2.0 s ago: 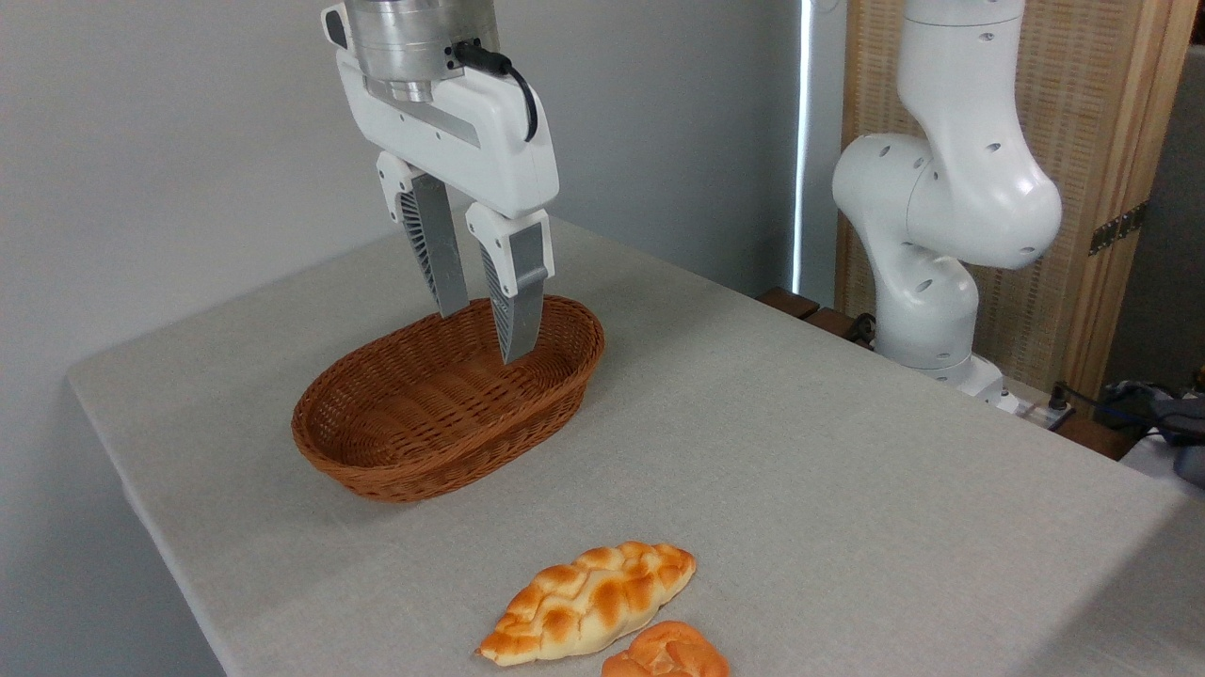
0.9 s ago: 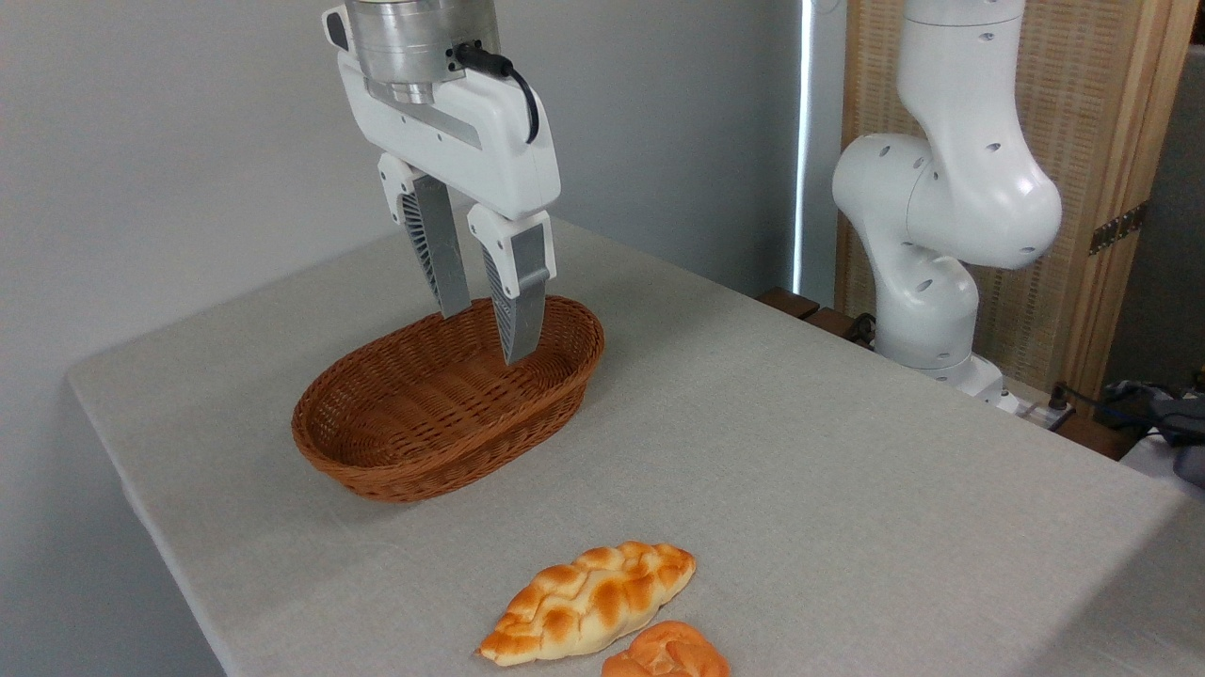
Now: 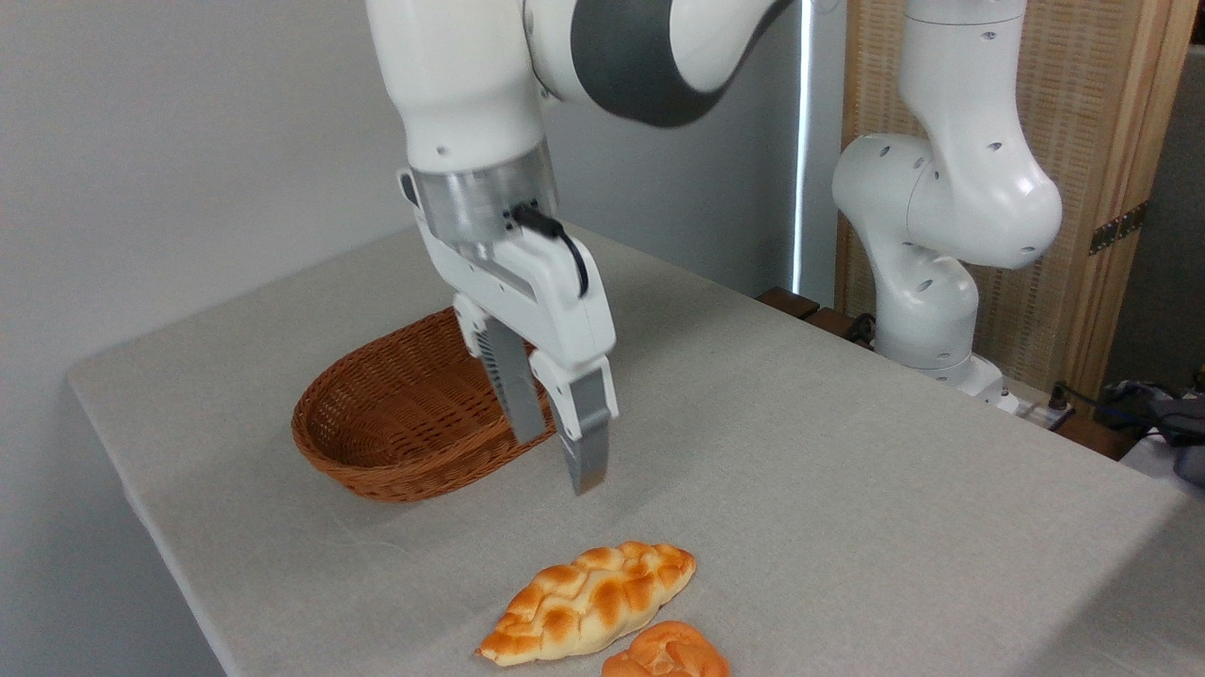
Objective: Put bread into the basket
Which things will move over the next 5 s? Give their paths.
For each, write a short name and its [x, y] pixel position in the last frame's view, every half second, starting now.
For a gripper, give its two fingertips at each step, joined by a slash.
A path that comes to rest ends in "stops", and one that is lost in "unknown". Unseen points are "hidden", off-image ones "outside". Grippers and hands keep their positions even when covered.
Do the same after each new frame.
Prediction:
long braided bread: [587, 602] [587, 602] [587, 602] [587, 602] [587, 602] [585, 604] [582, 608] [579, 612] [562, 604] [550, 564] [498, 446]
white gripper with grey fingers: [531, 438]/[589, 489] [635, 487]/[691, 534] [619, 528]/[672, 579] [618, 554]/[669, 603] [594, 577]/[646, 630] [589, 582]/[638, 634] [589, 584]/[630, 628] [588, 586]/[625, 624] [573, 575]/[610, 610] [560, 531]/[601, 563] [503, 411]/[549, 444]

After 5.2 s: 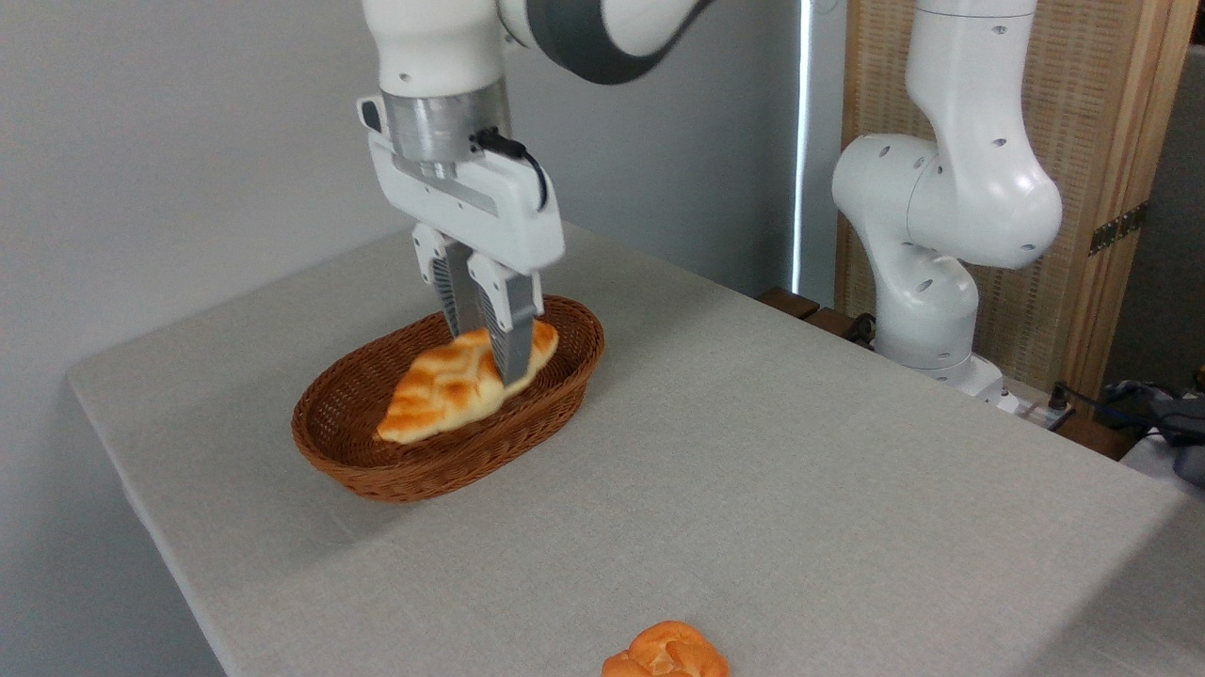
long braided bread: [463, 382] [440, 388] [423, 392] [417, 393] [418, 398] [433, 412] stops
white gripper with grey fingers: [467, 348]/[514, 382] [439, 357]/[485, 385] [420, 364]/[465, 388] [414, 364]/[461, 389] [403, 358]/[454, 386] [390, 354]/[446, 384] [407, 336]/[468, 361] [447, 310]/[522, 348] [455, 302]/[527, 347] [437, 315]/[506, 358] [432, 322]/[503, 364]

